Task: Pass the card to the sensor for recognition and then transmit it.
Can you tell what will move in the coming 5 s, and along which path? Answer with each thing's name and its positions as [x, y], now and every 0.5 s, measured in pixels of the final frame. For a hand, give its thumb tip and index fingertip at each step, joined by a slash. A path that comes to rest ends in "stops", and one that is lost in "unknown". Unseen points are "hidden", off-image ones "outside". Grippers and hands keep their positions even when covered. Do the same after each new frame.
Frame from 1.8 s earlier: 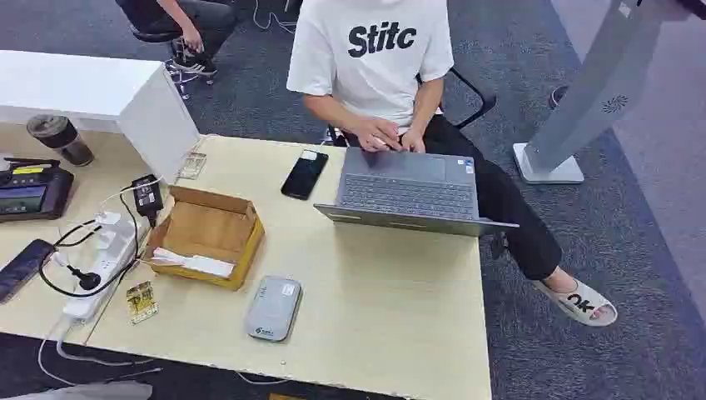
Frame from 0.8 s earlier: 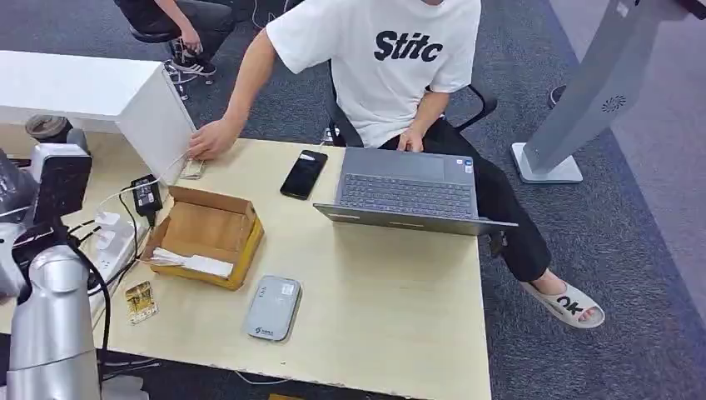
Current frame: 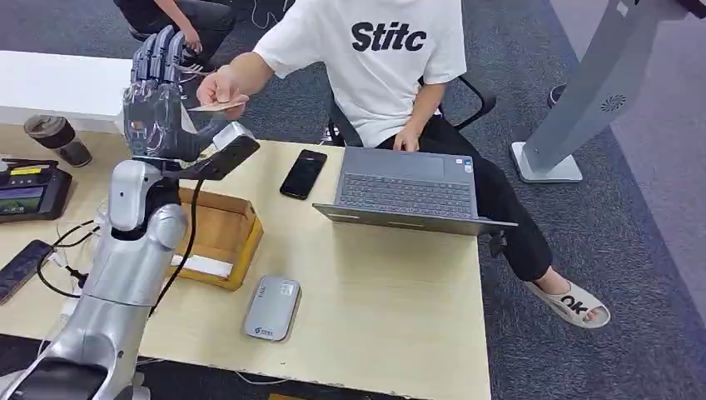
yellow printed card: [217, 106] [236, 120] [229, 112] [223, 110] [242, 133] [284, 191] [295, 225] [295, 229] hidden hidden [289, 304]
robot hand: [221, 117]/[180, 32] [226, 140]/[197, 39] [228, 116]/[229, 106] [221, 115]/[221, 104] [241, 138]/[241, 127] [282, 196]/[286, 185] [291, 233]/[298, 220] [290, 259]/[297, 247] [290, 315]/[296, 304] [288, 333]/[295, 323] [287, 307]/[295, 296]
human hand on the left: [223, 99]/[205, 106] [238, 113]/[222, 118] [228, 106]/[215, 113] [215, 133]/[201, 135] [203, 154]/[190, 155] [200, 162]/[187, 162] [202, 163]/[189, 160] stops

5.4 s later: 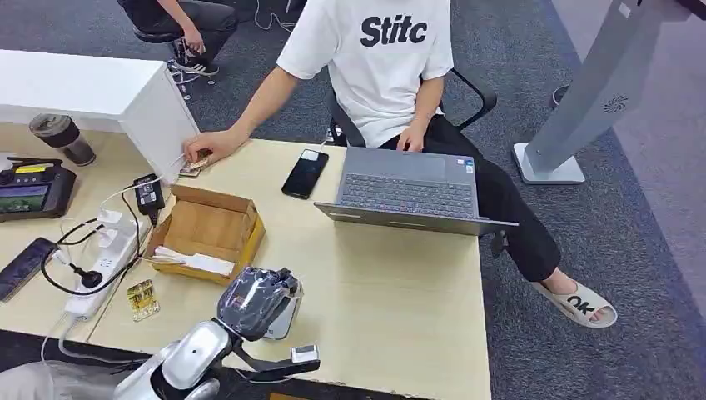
yellow printed card: [289, 296] hidden hidden hidden [273, 303] [274, 292] [272, 261] [271, 230] [246, 194] [216, 169] [198, 158]
yellow printed card: [195, 164] [198, 163] [201, 161] [276, 128] [369, 122] [379, 140] hidden hidden hidden hidden hidden
robot hand: [289, 299]/[297, 288] [276, 297]/[282, 286] [264, 297]/[268, 286] [265, 302]/[270, 291] [270, 306]/[275, 295] [272, 295]/[277, 284] [271, 266]/[276, 254] [269, 236]/[275, 225] [244, 198]/[249, 186] [218, 178]/[202, 143] [197, 173]/[150, 104]
human hand on the left: [206, 161]/[190, 159] [208, 160]/[192, 159] [210, 159]/[195, 158] [283, 125]/[274, 130] [325, 122]/[321, 132] [266, 158]/[257, 168] [268, 178]/[254, 188] [269, 197]/[251, 208] [251, 187]/[237, 192] [223, 158]/[212, 160] [265, 136]/[260, 140]
human hand on the right: [400, 148]/[411, 155] [400, 148]/[411, 155] [400, 148]/[411, 155] [383, 126]/[383, 140] [370, 111]/[361, 131] [387, 134]/[387, 150] [401, 143]/[404, 155] [414, 152]/[420, 159] stops

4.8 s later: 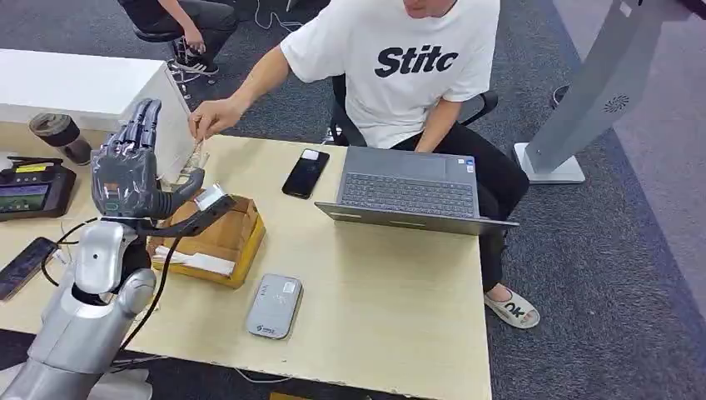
yellow printed card: hidden hidden hidden hidden hidden hidden hidden [356, 121] [214, 161] [181, 219] [180, 224]
robot hand: [200, 171]/[157, 102] [193, 177]/[139, 109] [137, 218]/[83, 167] [50, 283]/[0, 260] [8, 356]/[0, 354] outside [51, 244]/[1, 224] [124, 214]/[36, 186] [175, 227]/[157, 159] [177, 238]/[173, 169] [185, 237]/[189, 185]
human hand on the left: [206, 136]/[197, 138] [354, 135]/[353, 144] [415, 137]/[418, 149] [418, 141]/[422, 155] [415, 146]/[418, 161] [417, 148]/[420, 164] [411, 132]/[413, 143] [357, 112]/[352, 120] [219, 152]/[204, 151] [190, 203]/[180, 198] [191, 208]/[182, 201]
human hand on the right: [416, 154]/[422, 160] [413, 151]/[419, 159] [412, 150]/[419, 158] [413, 150]/[419, 158] [413, 150]/[419, 158] [413, 150]/[419, 158] [413, 140]/[410, 152] [407, 117]/[387, 137] [405, 141]/[406, 152] stops

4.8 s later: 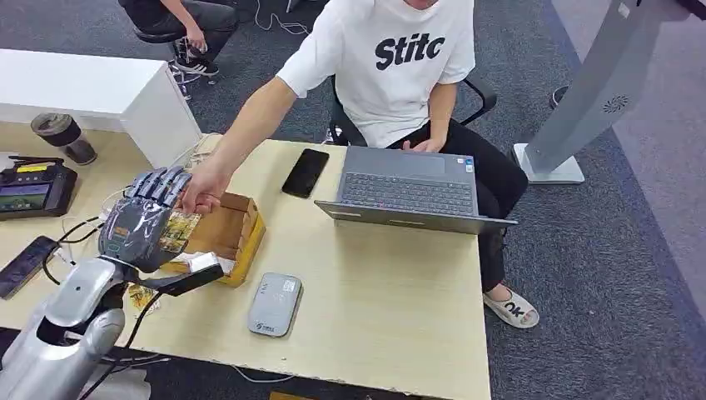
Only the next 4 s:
yellow printed card: [178, 230] [184, 216] [184, 207] [183, 211] [182, 224] [180, 232] [179, 232] [174, 232] [169, 231]
robot hand: [182, 245]/[186, 177] [188, 225]/[194, 196] [187, 212]/[186, 199] [188, 215]/[190, 204] [186, 228]/[189, 218] [183, 236]/[186, 227] [180, 237]/[183, 227] [177, 237]/[178, 226] [175, 236]/[172, 224]
human hand on the left: [188, 212]/[181, 206] [196, 203]/[184, 194] [316, 150]/[302, 153] [404, 141]/[403, 153] [419, 143]/[422, 155] [419, 143]/[422, 156] [411, 140]/[414, 152] [312, 171]/[309, 175] [179, 227]/[167, 219]

